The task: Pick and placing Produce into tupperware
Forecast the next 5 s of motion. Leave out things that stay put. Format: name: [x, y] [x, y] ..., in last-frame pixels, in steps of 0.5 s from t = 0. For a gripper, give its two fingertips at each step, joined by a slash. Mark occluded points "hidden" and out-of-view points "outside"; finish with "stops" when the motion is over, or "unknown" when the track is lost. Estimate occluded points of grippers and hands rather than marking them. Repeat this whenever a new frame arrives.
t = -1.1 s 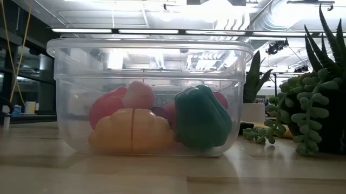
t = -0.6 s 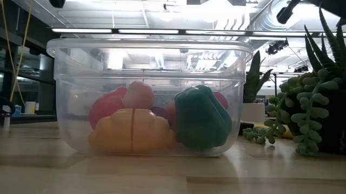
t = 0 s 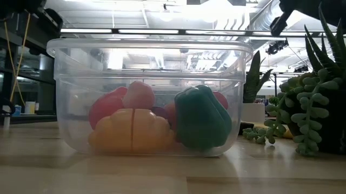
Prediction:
robot's left gripper: outside outside outside outside [55, 3]/[55, 3] [53, 33]/[53, 33] [58, 31]/[58, 31] [63, 11]/[63, 11] outside outside outside
robot's right gripper: outside outside [265, 7]/[265, 7] [271, 4]/[271, 4] [271, 13]/[271, 13] [265, 46]/[265, 46] [266, 57]/[266, 57] [267, 56]/[267, 56] [268, 56]/[268, 56] [269, 58]/[269, 58] [267, 59]/[267, 59]

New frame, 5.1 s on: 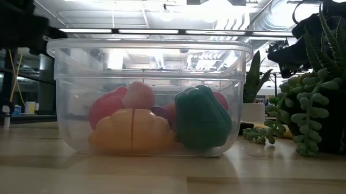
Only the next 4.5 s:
robot's left gripper: [41, 7]/[41, 7] [79, 46]/[79, 46] [82, 35]/[82, 35] [85, 39]/[85, 38] stops

